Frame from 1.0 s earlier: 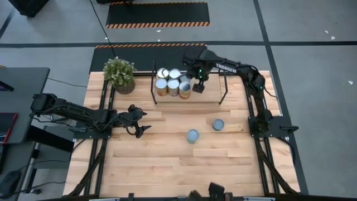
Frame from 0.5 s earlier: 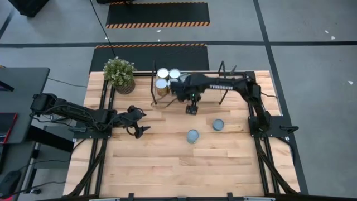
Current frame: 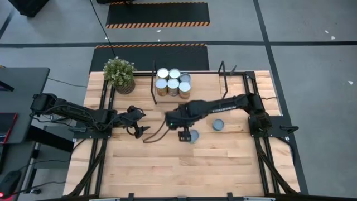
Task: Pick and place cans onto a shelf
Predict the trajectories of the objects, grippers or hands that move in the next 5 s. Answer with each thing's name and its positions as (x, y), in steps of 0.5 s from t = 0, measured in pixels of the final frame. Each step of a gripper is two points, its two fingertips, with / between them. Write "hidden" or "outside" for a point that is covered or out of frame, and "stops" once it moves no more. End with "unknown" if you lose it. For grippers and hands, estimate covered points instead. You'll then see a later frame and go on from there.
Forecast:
green-labelled can: (192, 136) (192, 136) hidden hidden hidden hidden hidden (196, 91) stops
robot's right gripper: (181, 133)/(181, 119) (185, 140)/(183, 126) (194, 141)/(193, 128) (198, 122)/(197, 111) (196, 97)/(198, 87) (195, 96)/(198, 85) (204, 99)/(208, 87) (206, 111)/(209, 98) (210, 129)/(212, 116) (218, 130)/(219, 117) (210, 116)/(212, 106)

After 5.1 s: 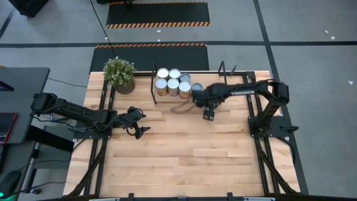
robot's left gripper: (146, 117)/(151, 128) (147, 116)/(151, 128) (147, 116)/(151, 128) (147, 112)/(150, 125) (142, 106)/(144, 121) (134, 100)/(137, 113) (132, 98)/(135, 111) stops
robot's right gripper: (209, 113)/(211, 103) (206, 99)/(210, 90) (205, 99)/(209, 87) (204, 99)/(209, 86) (200, 112)/(204, 98) (204, 109)/(207, 95) (214, 106)/(217, 94) (217, 102)/(220, 92) stops

